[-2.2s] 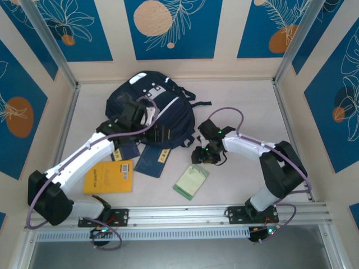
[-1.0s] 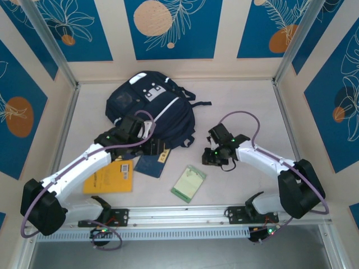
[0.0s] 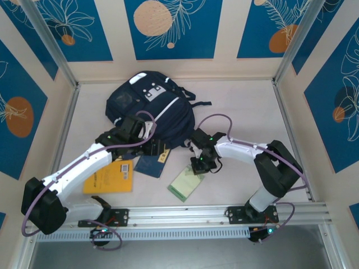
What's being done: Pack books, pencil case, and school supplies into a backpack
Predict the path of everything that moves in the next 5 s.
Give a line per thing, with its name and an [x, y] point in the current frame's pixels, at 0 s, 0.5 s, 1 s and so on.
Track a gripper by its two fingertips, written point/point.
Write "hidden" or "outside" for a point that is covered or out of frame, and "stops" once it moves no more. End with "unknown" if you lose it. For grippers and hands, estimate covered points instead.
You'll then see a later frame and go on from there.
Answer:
light green notepad: [187, 183] [198, 171] [196, 171] [195, 169] [196, 167] [196, 165] [194, 163] [179, 146] [171, 150] [175, 145] [177, 144]
robot's left gripper: [155, 148]/[165, 149] [159, 157]/[169, 157] [175, 167]/[184, 168] [181, 167]/[190, 168] [184, 166]/[193, 165] [190, 161]/[196, 161] [192, 163]/[194, 163] [175, 146]/[177, 146] [167, 150]/[168, 150] [172, 145]/[173, 145] [173, 144]/[174, 144]
robot's right gripper: [199, 168]/[199, 168] [209, 167]/[216, 171] [211, 165]/[217, 168] [209, 165]/[213, 167] [209, 165]/[212, 167] [207, 164]/[210, 165] [208, 163]/[214, 166] [204, 142]/[216, 148] [192, 134]/[200, 137] [187, 135]/[192, 138] [188, 136]/[189, 136]

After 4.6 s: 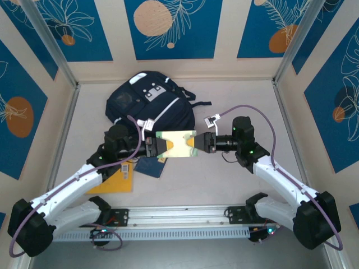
light green notepad: [176, 144] [178, 144] [178, 146] [179, 147] [180, 147] [181, 148] [182, 149] [186, 149] [196, 149] [206, 149] [210, 145]
robot's left gripper: [172, 144]/[173, 144] [173, 145]/[174, 144] [173, 146]/[174, 146] [174, 147]/[175, 146] [175, 147]/[176, 147] [176, 148]/[177, 148] [177, 149]/[177, 149] [172, 142]/[177, 141] [169, 111]/[182, 113] [164, 109]/[181, 115] [173, 117]/[174, 117]
robot's right gripper: [188, 136]/[191, 138] [188, 136]/[189, 136] [184, 138]/[186, 140] [180, 138]/[181, 139] [187, 138]/[188, 139] [189, 140]/[189, 140] [190, 140]/[190, 141] [197, 139]/[198, 140] [216, 143]/[217, 144] [220, 144]/[222, 145] [221, 143]/[222, 144]

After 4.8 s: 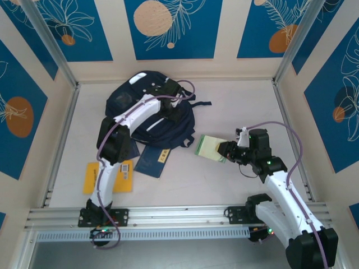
navy backpack: [152, 110] [154, 111] [154, 112] [159, 111] [165, 113] stops
light green notepad: [212, 149] [206, 139] [196, 123] [176, 117] hidden hidden hidden hidden hidden hidden hidden
yellow notebook: [108, 177] [108, 177] [108, 177] [108, 177] [108, 177] [108, 177] [108, 177] [108, 177] [108, 177] [108, 177] [120, 177]
dark navy book with yellow label: [122, 145] [122, 145] [122, 145] [126, 146] [130, 147] stops
blue book with yellow label: [153, 159] [153, 159] [153, 159] [155, 160] [156, 160] [156, 160] [156, 160] [156, 160] [156, 160] [156, 160] [162, 160]
robot's left gripper: [169, 116]/[177, 118] [167, 104]/[167, 104] [158, 94]/[158, 94] [162, 90]/[162, 90] [168, 89]/[168, 89] [169, 88]/[169, 88] [172, 87]/[172, 87] [167, 86]/[177, 84] [132, 121]/[146, 116] [115, 173]/[130, 165] [117, 179]/[131, 172]
robot's right gripper: [221, 144]/[223, 145] [218, 139]/[219, 141] [204, 118]/[206, 120] [180, 109]/[181, 111] [171, 102]/[172, 103] [166, 97]/[173, 106] [186, 100]/[195, 109] [219, 114]/[228, 125] [203, 127]/[214, 132] [186, 151]/[199, 151] [179, 151]/[191, 151]

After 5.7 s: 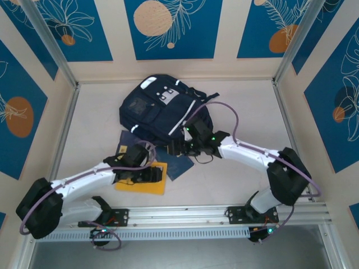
yellow notebook: [141, 177] [141, 177] [141, 177] [141, 177] [140, 176] [141, 177] [148, 169] [160, 156] [169, 147] [173, 142] [176, 140]
robot's left gripper: [149, 179]/[161, 178] [145, 182]/[146, 182] [143, 190]/[143, 190] [144, 191]/[144, 191] [144, 191]/[144, 191] [144, 191]/[144, 191] [137, 189]/[146, 188] [134, 173]/[149, 172] [143, 151]/[158, 145] [156, 141]/[167, 134] [163, 135]/[166, 132]
robot's right gripper: [171, 144]/[183, 145] [149, 144]/[160, 141] [140, 154]/[150, 151] [138, 163]/[147, 159] [141, 160]/[144, 159] [141, 167]/[145, 167] [147, 166]/[148, 166] [158, 146]/[160, 146] [173, 132]/[175, 133] [180, 129]/[180, 130] [184, 126]/[184, 127]

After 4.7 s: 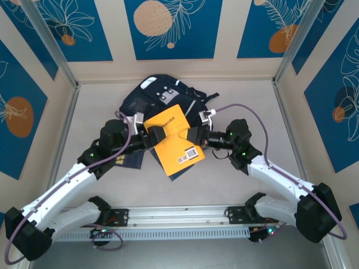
yellow notebook: [174, 140] [177, 140] [171, 134] [165, 126] [164, 123] [173, 125] [214, 133] [230, 140] [233, 142] [229, 141] [217, 135]
robot's left gripper: [159, 139]/[168, 132] [165, 132]/[166, 131] [159, 129]/[159, 128] [153, 121]/[154, 120] [153, 121]/[153, 120] [153, 126]/[154, 122] [163, 113]/[176, 109] [182, 106]/[197, 110] [187, 118]/[201, 125] [192, 119]/[192, 119] [177, 94]/[177, 94]
robot's right gripper: [181, 127]/[181, 128] [186, 126]/[186, 127] [190, 125]/[191, 131] [185, 129]/[185, 136] [183, 127]/[182, 132] [188, 126]/[188, 128] [226, 136]/[228, 137] [242, 144]/[245, 145] [244, 145]/[246, 145] [241, 144]/[244, 145] [231, 135]/[233, 136]

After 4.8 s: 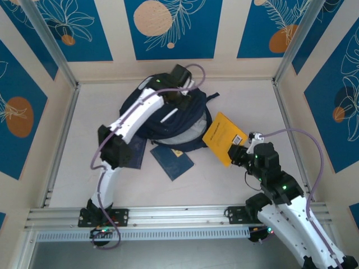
yellow notebook: [225, 139] [204, 128] [188, 119] [169, 114] hidden [159, 115] hidden hidden hidden hidden hidden
dark navy book with yellow label: [130, 149] [131, 151] [131, 152] [131, 152] [131, 153] [130, 153] [130, 154] [130, 154] [130, 154] [133, 157] [142, 171]
robot's left gripper: [185, 104]/[185, 104] [178, 94]/[178, 94] [179, 95]/[179, 95] [180, 94]/[180, 94] [178, 91]/[178, 91] [174, 85]/[179, 86] [162, 92]/[175, 92] [131, 144]/[146, 140] [132, 154]/[143, 149] [136, 159]/[146, 153] [135, 175]/[147, 171]
robot's right gripper: [236, 141]/[238, 142] [218, 127]/[220, 129] [200, 120]/[201, 122] [180, 114]/[181, 116] [166, 105]/[172, 111] [188, 109]/[198, 116] [217, 125]/[227, 130] [184, 152]/[193, 151] [180, 153]/[188, 152] [180, 155]/[187, 154] [170, 157]/[177, 156]

